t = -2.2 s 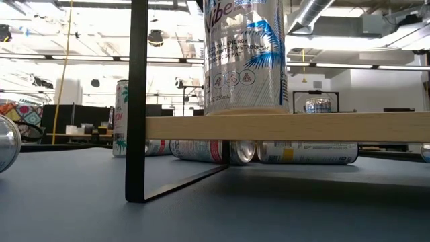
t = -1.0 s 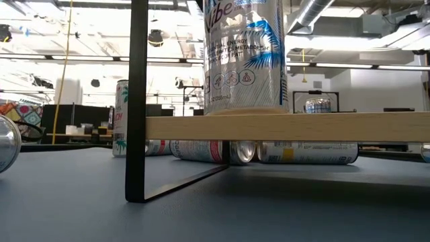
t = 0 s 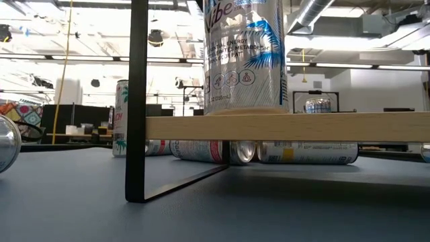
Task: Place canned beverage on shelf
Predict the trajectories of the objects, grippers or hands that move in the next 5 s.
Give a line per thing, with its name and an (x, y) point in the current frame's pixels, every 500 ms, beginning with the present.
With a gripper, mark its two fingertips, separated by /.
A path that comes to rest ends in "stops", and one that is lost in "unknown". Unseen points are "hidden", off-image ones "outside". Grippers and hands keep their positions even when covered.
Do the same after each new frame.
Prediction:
blue Red Bull can: (3, 143) (3, 143) (3, 143) (3, 143) (3, 143) (3, 143) (3, 143) (3, 143) (5, 144) (12, 145) (27, 147)

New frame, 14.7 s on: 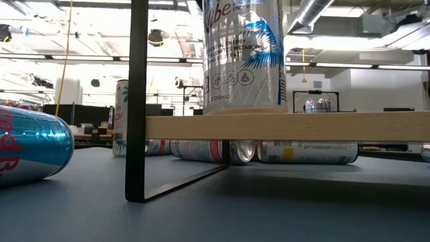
silver beverage can: hidden (159, 3) (174, 6) hidden hidden hidden hidden (255, 32) (261, 32) (260, 39) (253, 49)
robot's left gripper: outside outside outside outside outside outside outside (249, 3)/outside outside (259, 20)/(238, 18) (259, 28)/(236, 26)

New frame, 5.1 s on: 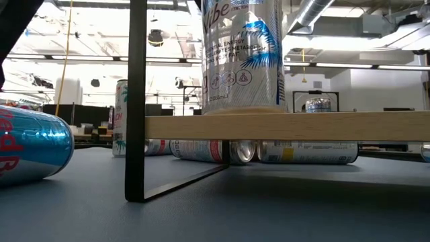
robot's left gripper: (259, 28)/(235, 26) (264, 22)/(236, 21) (263, 21)/(234, 21) (270, 16)/(235, 18) (273, 16)/(241, 22) (262, 11)/(234, 19) outside outside outside outside outside
robot's right gripper: outside outside outside outside outside outside outside (281, 36)/(283, 34) (315, 78)/(325, 79) (305, 99)/(313, 100) (304, 108)/(312, 109)

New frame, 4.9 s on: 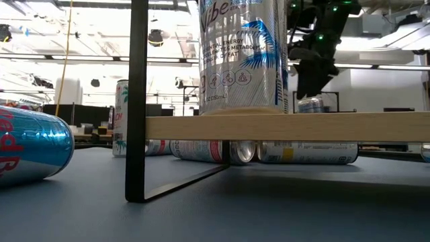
silver and blue Red Bull can: (314, 126) (316, 127) (317, 127) (316, 127) (317, 124) (323, 104) (339, 51) (360, 43) (382, 35) (393, 33) (388, 40)
robot's right gripper: (303, 107)/(312, 108) (305, 102)/(313, 105) (308, 98)/(315, 100) (310, 113)/(318, 114) (313, 117)/(317, 116) (318, 91)/(320, 92) (345, 30)/(336, 39) outside outside outside outside

